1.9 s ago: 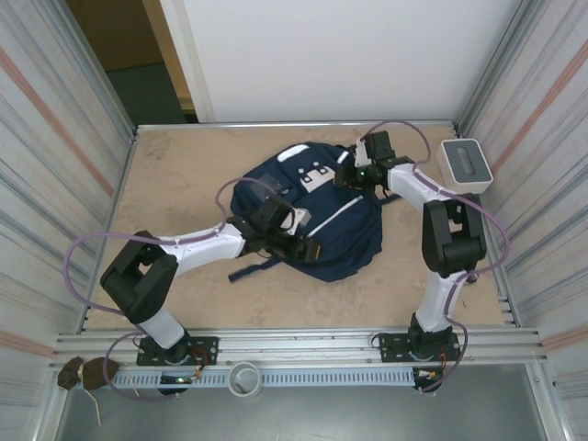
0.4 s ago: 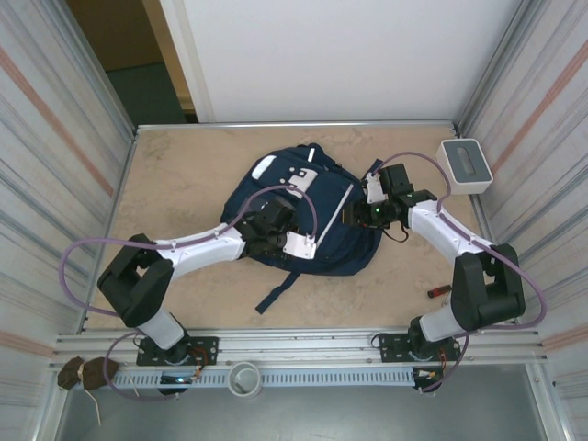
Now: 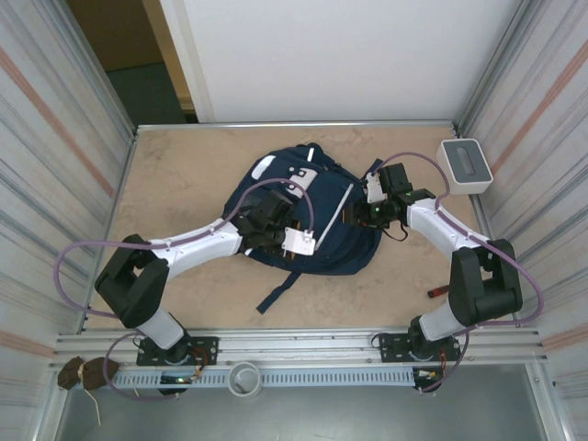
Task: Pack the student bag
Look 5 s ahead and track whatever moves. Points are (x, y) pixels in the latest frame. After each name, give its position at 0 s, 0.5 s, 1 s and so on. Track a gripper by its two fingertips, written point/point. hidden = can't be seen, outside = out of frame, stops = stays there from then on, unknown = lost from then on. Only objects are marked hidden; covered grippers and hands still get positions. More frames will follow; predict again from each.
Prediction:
robot's left gripper: (298, 231)/(294, 251) (299, 228)/(296, 245) (303, 233)/(302, 239) (309, 234)/(309, 236) (307, 237)/(307, 239) (310, 237)/(310, 238) (311, 236)/(311, 237) (311, 235)/(311, 236) (311, 233)/(311, 234) (303, 232)/(303, 233) (304, 232)/(304, 233)
robot's right gripper: (345, 218)/(355, 220) (346, 218)/(356, 220) (342, 207)/(352, 209) (341, 220)/(352, 219) (329, 241)/(342, 236) (330, 244)/(344, 238) (318, 254)/(330, 248) (318, 242)/(323, 240) (335, 237)/(336, 237) (340, 244)/(344, 242) (320, 249)/(328, 245)

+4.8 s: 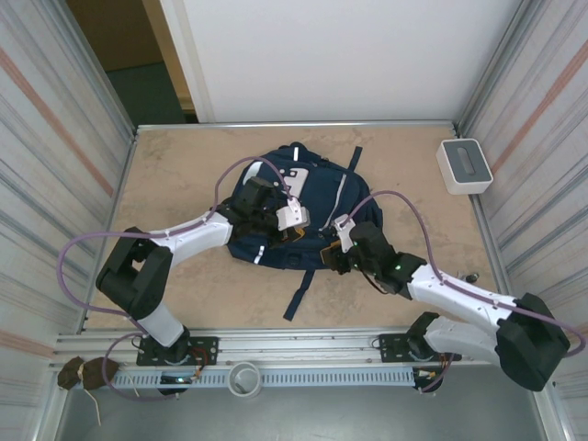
navy blue backpack: (302, 209) (302, 209) (302, 209) (301, 209) (298, 209) (295, 209) (291, 209) (283, 209) (277, 209) stops
robot's left gripper: (304, 232)/(304, 233) (304, 232)/(304, 233) (303, 232)/(303, 233) (304, 230)/(304, 231) (297, 228)/(297, 229) (310, 228)/(310, 248) (311, 234)/(311, 237) (290, 234)/(290, 237) (284, 236)/(284, 239) stops
robot's right gripper: (324, 251)/(331, 246) (318, 246)/(324, 243) (320, 242)/(320, 242) (335, 238)/(335, 238) (343, 237)/(343, 237) (330, 244)/(330, 244) (330, 244)/(330, 244) (340, 227)/(340, 227) (320, 234)/(329, 229) (311, 234)/(321, 226) (308, 237)/(315, 230)

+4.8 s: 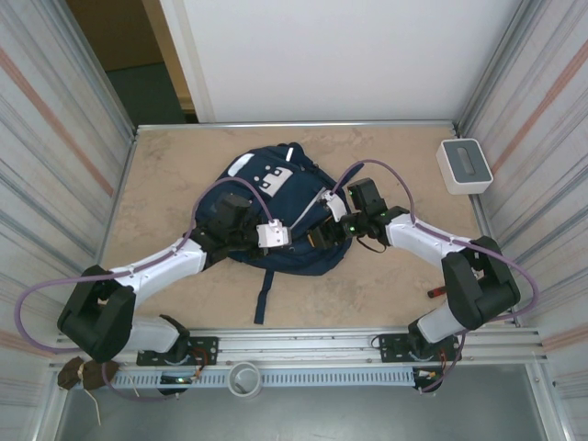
navy blue backpack: (277, 209) (277, 209) (277, 209) (277, 209) (277, 210) (275, 214) (274, 215) (273, 216) (273, 219) (274, 221) (274, 224)
robot's left gripper: (284, 237)/(284, 240) (284, 237)/(284, 240) (284, 237)/(284, 241) (284, 236)/(285, 240) (287, 232)/(291, 258) (301, 234)/(302, 240) (280, 235)/(280, 237) (286, 223)/(292, 245) (293, 234)/(294, 236) (275, 227)/(278, 241) (298, 225)/(301, 240)
robot's right gripper: (309, 237)/(318, 229) (309, 237)/(313, 233) (311, 238)/(311, 238) (322, 231)/(323, 231) (319, 232)/(319, 232) (317, 236)/(317, 236) (324, 228)/(324, 228) (316, 231)/(316, 230) (318, 235)/(318, 235) (324, 233)/(324, 232) (317, 238)/(317, 238)

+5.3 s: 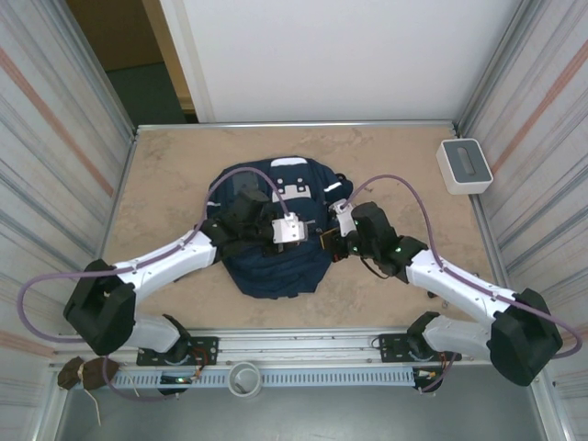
navy blue backpack: (275, 225) (272, 225) (274, 230) (284, 228) (297, 220) stops
robot's left gripper: (299, 235)/(300, 238) (291, 238)/(291, 240) (294, 244)/(294, 246) (306, 246)/(306, 248) (319, 229)/(319, 248) (258, 190)/(278, 216) (161, 209)/(197, 210) (163, 220)/(197, 219) (172, 217)/(205, 218) (184, 211)/(214, 215) (182, 205)/(212, 208)
robot's right gripper: (324, 236)/(324, 236) (318, 227)/(318, 227) (344, 207)/(360, 210) (345, 198)/(345, 198) (362, 190)/(373, 194) (382, 166)/(416, 169) (396, 198)/(432, 203) (392, 217)/(426, 220) (389, 215)/(422, 218) (388, 207)/(420, 208) (393, 203)/(424, 206)

